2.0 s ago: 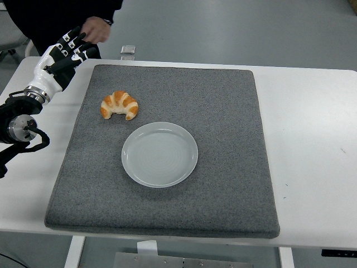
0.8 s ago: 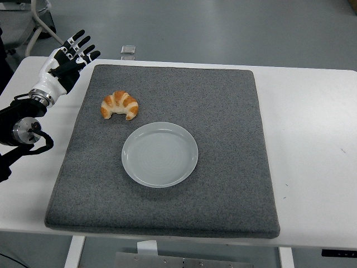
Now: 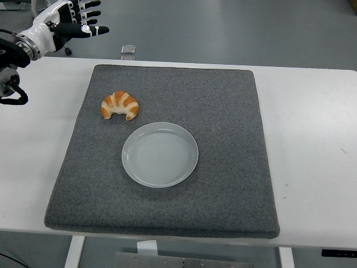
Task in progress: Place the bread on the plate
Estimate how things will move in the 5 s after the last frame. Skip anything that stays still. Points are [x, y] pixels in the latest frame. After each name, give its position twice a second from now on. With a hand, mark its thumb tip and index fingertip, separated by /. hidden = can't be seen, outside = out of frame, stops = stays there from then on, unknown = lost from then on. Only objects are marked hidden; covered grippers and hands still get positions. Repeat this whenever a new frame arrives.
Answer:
croissant: [119, 105] [119, 105] [119, 105] [119, 105] [119, 105] [122, 106] [119, 101] [91, 78] [64, 41] [66, 1] [117, 9]
left robot hand: [109, 30]/[100, 3] [117, 91]/[130, 49] [119, 113]/[132, 73] [122, 116]/[133, 77] [126, 118]/[137, 84] [128, 116]/[137, 97] [126, 109]/[134, 94] [100, 87]/[107, 70] [74, 49]/[80, 32] [76, 4]/[83, 0] [124, 20]/[139, 5]

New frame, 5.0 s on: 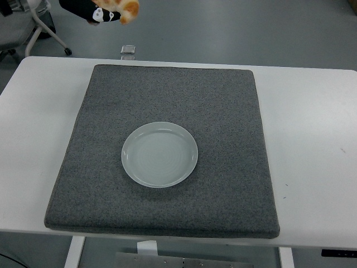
croissant: [113, 4] [157, 56] [164, 115] [164, 140] [159, 145] [160, 151] [158, 148] stops
left robot hand: [120, 16]/[136, 0] [161, 71]/[181, 53] [168, 127]/[186, 113] [166, 150]/[183, 137] [162, 155]/[178, 142] [163, 162]/[179, 149] [162, 158]/[176, 145] [161, 157]/[178, 140] [160, 161]/[182, 132] [164, 150]/[186, 112] [166, 108]/[179, 61]

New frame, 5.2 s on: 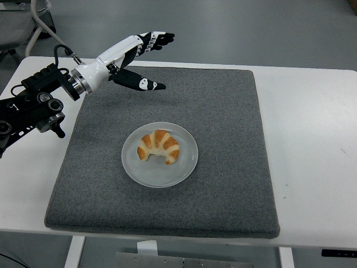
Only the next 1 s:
left robot hand: [166, 87]/[174, 35] [127, 42]/[117, 3] [110, 32]/[97, 5]

